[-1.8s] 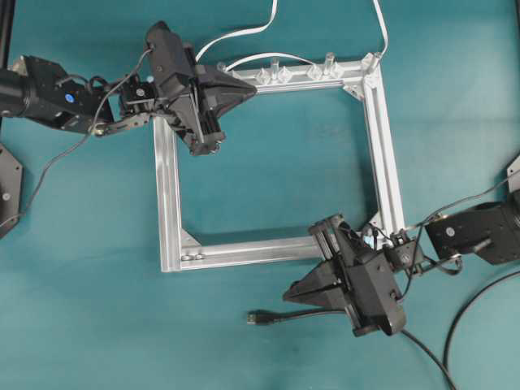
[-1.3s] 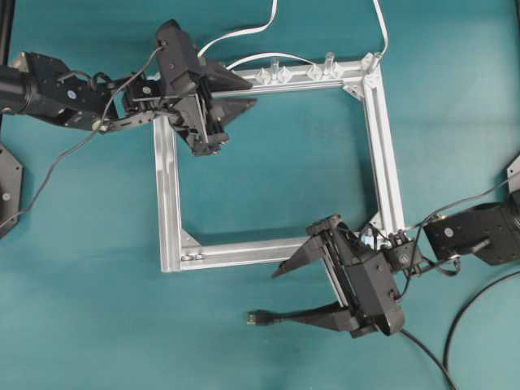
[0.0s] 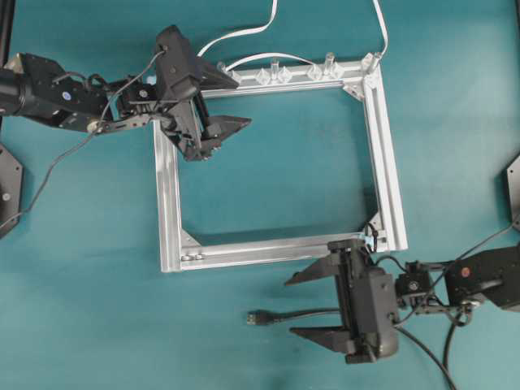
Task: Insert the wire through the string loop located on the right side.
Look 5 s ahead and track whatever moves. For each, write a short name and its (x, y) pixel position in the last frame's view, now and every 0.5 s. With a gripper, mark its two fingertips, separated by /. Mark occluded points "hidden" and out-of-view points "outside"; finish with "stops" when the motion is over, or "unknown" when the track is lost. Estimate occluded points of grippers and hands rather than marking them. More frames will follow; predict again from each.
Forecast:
black USB cable: (406, 333) (407, 333) (407, 333) (407, 332) (407, 332) (414, 325) (417, 324) (442, 316) (456, 313) (462, 309) (466, 306)
robot's right gripper: (293, 339)/(286, 284) (296, 345)/(289, 294) (299, 341)/(292, 293) (299, 321)/(298, 318) (299, 320)/(299, 316) (310, 326)/(309, 322) (315, 330)/(314, 326) (336, 321)/(335, 317) (395, 304)/(394, 300) (430, 286)/(428, 282) (444, 254)/(442, 250)

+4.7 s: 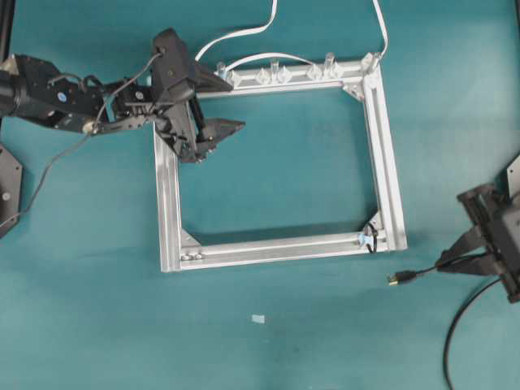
black USB cable: (465, 307) (466, 306) (466, 305) (466, 305) (466, 305) (466, 306) (468, 303) (476, 296) (477, 287) (476, 283) (476, 283)
robot's left gripper: (231, 83)/(246, 128) (233, 82)/(248, 127) (233, 83)/(248, 127) (233, 82)/(248, 127) (233, 82)/(248, 127) (234, 81)/(249, 126) (234, 81)/(249, 126) (234, 81)/(249, 126) (234, 81)/(250, 126) (244, 97)/(257, 144) (258, 174)/(263, 222)
robot's right gripper: (439, 270)/(437, 266) (440, 238)/(438, 235) (437, 231)/(436, 227) (437, 231)/(436, 228) (437, 231)/(436, 228) (437, 232)/(436, 228) (423, 233)/(422, 229) (400, 235)/(400, 231) (376, 239)/(375, 235) stops

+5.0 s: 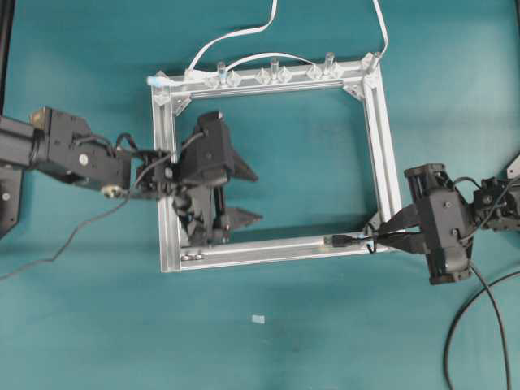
black USB cable: (476, 283) (476, 283) (476, 283) (475, 283) (475, 283) (475, 283) (475, 283) (475, 283) (468, 283) (464, 281) (440, 282)
robot's left gripper: (258, 174)/(263, 222) (262, 198)/(266, 247) (288, 203)/(293, 251) (326, 207)/(332, 256) (341, 208)/(347, 256) (343, 228)/(345, 245) (343, 228)/(344, 245) (343, 227)/(345, 244) (343, 227)/(345, 244) (342, 227)/(344, 244) (298, 221)/(300, 239)
robot's right gripper: (374, 238)/(373, 235) (373, 238)/(373, 235) (374, 238)/(373, 235) (372, 237)/(371, 233) (372, 237)/(371, 233) (371, 236)/(371, 232) (371, 235)/(371, 232) (375, 235)/(375, 231) (381, 258)/(373, 208) (395, 260)/(386, 210) (395, 260)/(386, 209)

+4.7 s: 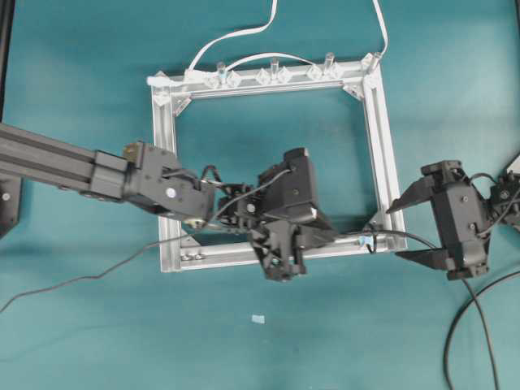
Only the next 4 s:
black USB cable: (463, 280) (426, 283) (394, 280) (384, 265) (381, 261) stops
robot's left gripper: (336, 227)/(337, 244) (268, 218)/(269, 236) (198, 215)/(200, 231) (140, 233)/(142, 249) (130, 235)/(132, 252) (128, 224)/(133, 263) (128, 216)/(130, 256) (140, 184)/(140, 226) (134, 170)/(131, 213)
robot's right gripper: (395, 260)/(386, 209) (395, 259)/(386, 209) (396, 259)/(387, 209) (396, 259)/(387, 208) (395, 258)/(386, 208) (395, 258)/(386, 207) (392, 252)/(383, 200) (407, 229)/(401, 175) (409, 218)/(406, 164)

